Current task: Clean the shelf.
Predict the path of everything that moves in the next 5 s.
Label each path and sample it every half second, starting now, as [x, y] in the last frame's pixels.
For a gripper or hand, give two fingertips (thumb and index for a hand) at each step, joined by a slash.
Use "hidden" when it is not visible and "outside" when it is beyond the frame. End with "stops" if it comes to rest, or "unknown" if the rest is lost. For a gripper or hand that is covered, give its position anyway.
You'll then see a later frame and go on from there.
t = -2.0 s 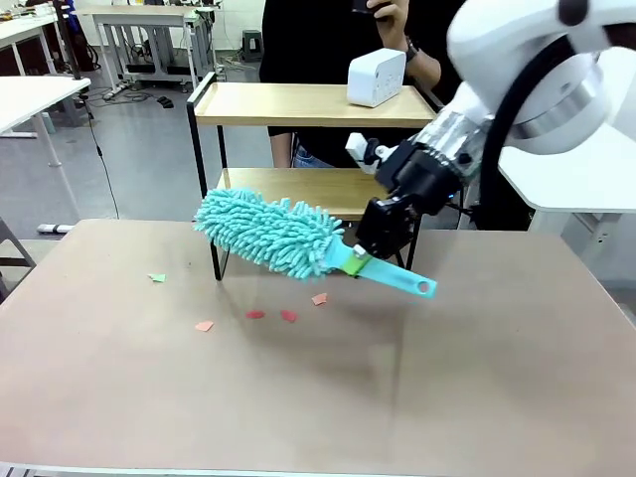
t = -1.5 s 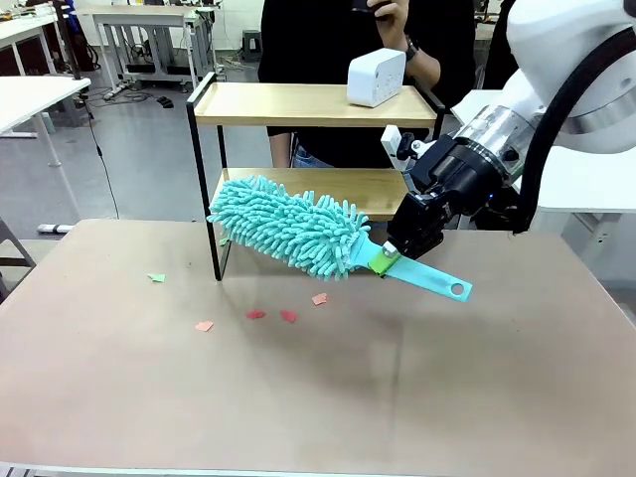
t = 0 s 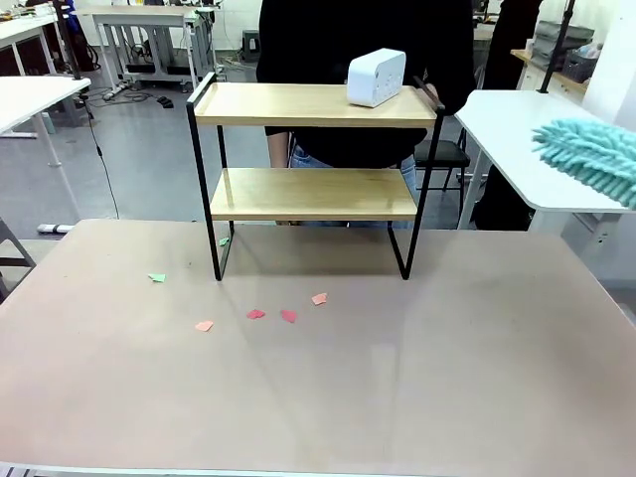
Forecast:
turquoise microfiber duster: [624, 171] [628, 199] [627, 194] [627, 194] [627, 196] [606, 168] [566, 260] [507, 304] [427, 313] [422, 279] [418, 275]
hand on the right: [397, 94]/[405, 102] [341, 152]/[382, 152] [343, 141]/[391, 148] [390, 208]/[403, 223] [396, 222]/[402, 238] [398, 221]/[404, 238] stops
robot's left gripper: outside outside outside outside outside [12, 152]/[76, 195] [91, 213]/[136, 245] [156, 215]/[183, 246] [261, 255]/[265, 285] [266, 295]/[273, 322] [253, 299]/[270, 328]
robot's right gripper: outside outside outside outside outside outside outside outside [549, 295]/[554, 291] [536, 271]/[541, 266] [530, 269]/[535, 264]

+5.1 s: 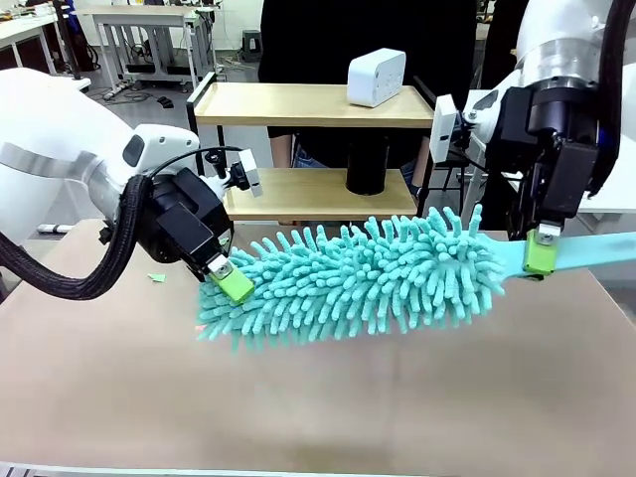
turquoise microfiber duster: [417, 274] [417, 275] [417, 276] [417, 277] [408, 280] [336, 266] [154, 147] [132, 147] [110, 146] stops
hand on the left: [299, 226]/[291, 244] [299, 226]/[291, 244] [299, 226]/[291, 244] [299, 226]/[291, 244] [299, 226]/[291, 244] [298, 226]/[290, 244] [296, 226]/[288, 244] [211, 168]/[210, 186] [126, 111]/[131, 127] [140, 103]/[150, 114] [148, 102]/[159, 112]
robot's left gripper: [253, 299]/[270, 328] [257, 305]/[272, 329] [265, 315]/[274, 332] [272, 321]/[274, 327] [271, 321]/[274, 326] [211, 321]/[218, 326] [59, 224]/[70, 232] [29, 165]/[38, 175] [76, 186]/[82, 195] [86, 188]/[91, 196] [78, 179]/[93, 206]
robot's right gripper: [530, 271]/[535, 266] [530, 274]/[534, 269] [529, 275]/[534, 270] [529, 274]/[534, 269] [521, 279]/[547, 251] [543, 269]/[586, 229] outside outside outside stops

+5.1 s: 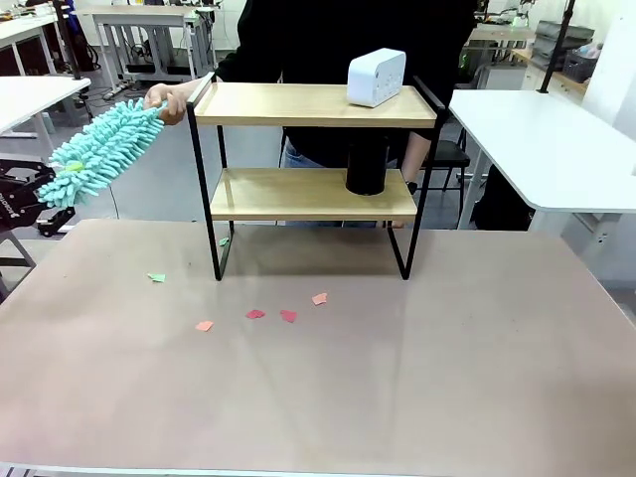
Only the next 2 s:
turquoise microfiber duster: [109, 144] [147, 71] [205, 14] [264, 37] [311, 55]
hand on the left: [148, 101]/[159, 111] [181, 75]/[182, 86] [228, 57]/[219, 68] [286, 99]/[280, 111] [333, 133]/[329, 146]
hand on the right: [393, 222]/[396, 238] [383, 222]/[388, 239] [373, 222]/[378, 238] [370, 218]/[376, 234] [369, 215]/[375, 231]
robot's left gripper: [77, 179]/[92, 206] [72, 168]/[95, 207] [98, 175]/[129, 231] [219, 246]/[227, 294] [218, 243]/[226, 292]
robot's right gripper: outside outside [607, 278]/outside [453, 233]/[457, 175] [454, 232]/[460, 174]

